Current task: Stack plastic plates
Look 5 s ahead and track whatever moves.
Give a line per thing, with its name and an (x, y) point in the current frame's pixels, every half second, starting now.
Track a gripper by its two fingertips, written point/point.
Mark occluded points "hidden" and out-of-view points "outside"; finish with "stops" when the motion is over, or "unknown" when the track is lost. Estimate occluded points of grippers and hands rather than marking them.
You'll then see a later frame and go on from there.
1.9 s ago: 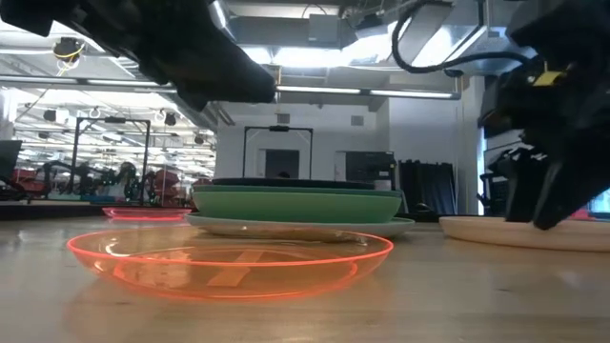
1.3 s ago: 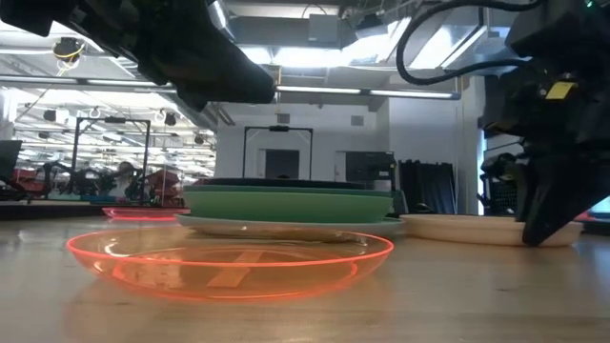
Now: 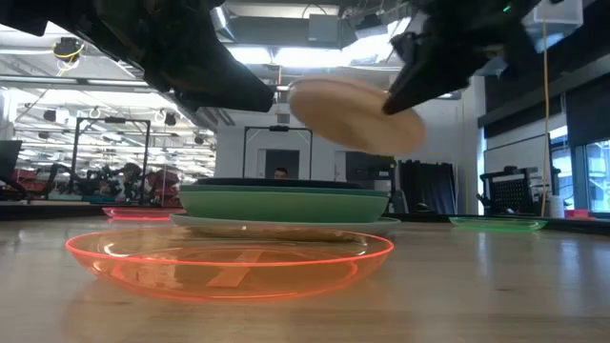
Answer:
beige plate: (356, 116) (317, 143) (294, 164) (293, 172) hidden hidden hidden hidden hidden hidden hidden
translucent green plate: (498, 224) (498, 224) (498, 224) (498, 224) (498, 224) (498, 224) (498, 224) (498, 224) (494, 224) (466, 212) (399, 165)
black plate: (278, 189) (280, 189) (285, 188) (294, 188) stops
robot's left gripper: (270, 106)/(270, 100) (218, 54)/(215, 47) (216, 52)/(215, 47) (217, 54)/(216, 49) (217, 56)/(216, 50) (221, 60)/(221, 56) stops
robot's right gripper: (387, 105)/(387, 105) (318, 118)/(318, 118) (314, 163)/(313, 163) (322, 147)/(318, 145) (405, 99)/(396, 101) (447, 166)/(448, 162) (467, 204)/(471, 202) (468, 223)/(473, 220) (470, 227)/(472, 225) (461, 217)/(461, 217) (407, 146)/(407, 146)

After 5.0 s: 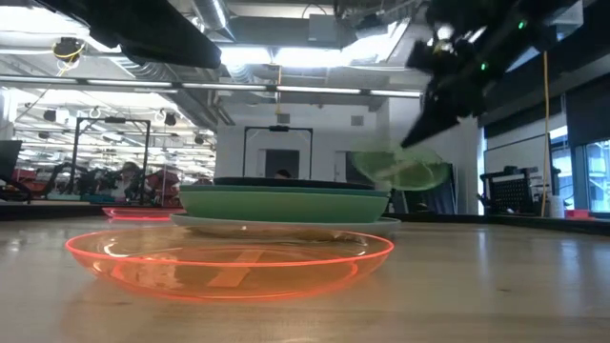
translucent green plate: (399, 165) (348, 108) (328, 135) (309, 162) hidden hidden hidden hidden hidden hidden hidden
robot's left gripper: (221, 63)/(221, 58) (221, 63)/(221, 58) (221, 63)/(221, 59) (221, 63)/(221, 58) (221, 63)/(221, 58) (244, 88)/(245, 84) (195, 135)/(195, 137) (174, 158)/(177, 164) (150, 189)/(155, 198) (156, 200)/(163, 207) (152, 215)/(156, 220)
robot's right gripper: (407, 146)/(407, 146) (377, 76)/(377, 76) (343, 109)/(343, 110) (332, 151)/(332, 151) (330, 144)/(327, 143) (418, 111)/(413, 113) (451, 157)/(446, 158) (449, 157)/(445, 158) (445, 158)/(441, 159) stops

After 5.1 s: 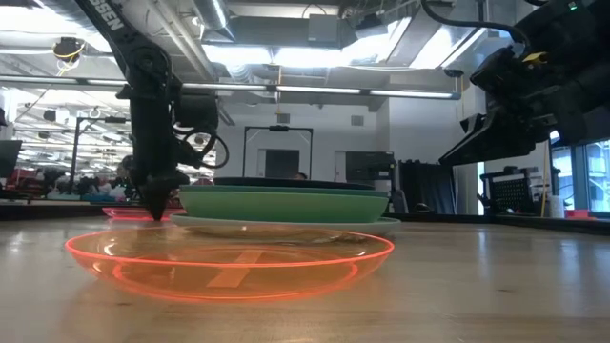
translucent pink plate: (147, 213) (165, 200) (184, 188) (209, 173) (254, 155) (283, 159) (301, 162) hidden hidden hidden hidden
robot's left gripper: (153, 216)/(156, 220) (154, 218)/(154, 218) (164, 201)/(164, 201) (219, 159)/(219, 159) (244, 126)/(244, 126) (301, 109)/(301, 109) (288, 145)/(287, 145) (270, 124)/(265, 114) (183, 133)/(175, 121) (97, 214)/(100, 203) (115, 219)/(121, 207)

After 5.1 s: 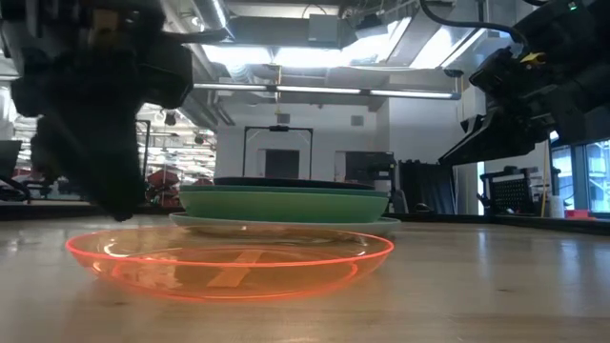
translucent orange plate: (230, 261) (228, 262) (191, 271) (210, 218) (252, 160) (298, 132) (294, 163) (294, 180) hidden hidden hidden
robot's left gripper: (125, 218)/(133, 206) (151, 254)/(160, 245) (163, 251)/(164, 249) (176, 229)/(176, 229) (244, 123)/(244, 123) (276, 119)/(276, 119) (271, 144)/(271, 144) (265, 154)/(267, 153) (261, 127)/(265, 125) (261, 100)/(261, 100) (213, 86)/(213, 86)
robot's right gripper: (445, 160)/(441, 161) (445, 160)/(441, 161) (443, 161)/(440, 161) (443, 161)/(440, 161) (443, 161)/(440, 161) (444, 161)/(440, 161) (444, 161)/(440, 161) (443, 161)/(440, 161) (442, 159)/(439, 160) (434, 113)/(432, 114) (438, 103)/(437, 103)

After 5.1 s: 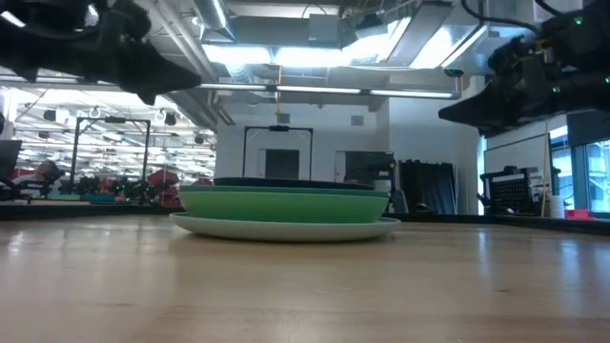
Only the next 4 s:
robot's left gripper: (204, 82)/(204, 82) (178, 83)/(178, 83) (169, 88)/(169, 88) stops
robot's right gripper: (440, 109)/(440, 109) (455, 103)/(455, 103) (470, 103)/(470, 103) stops

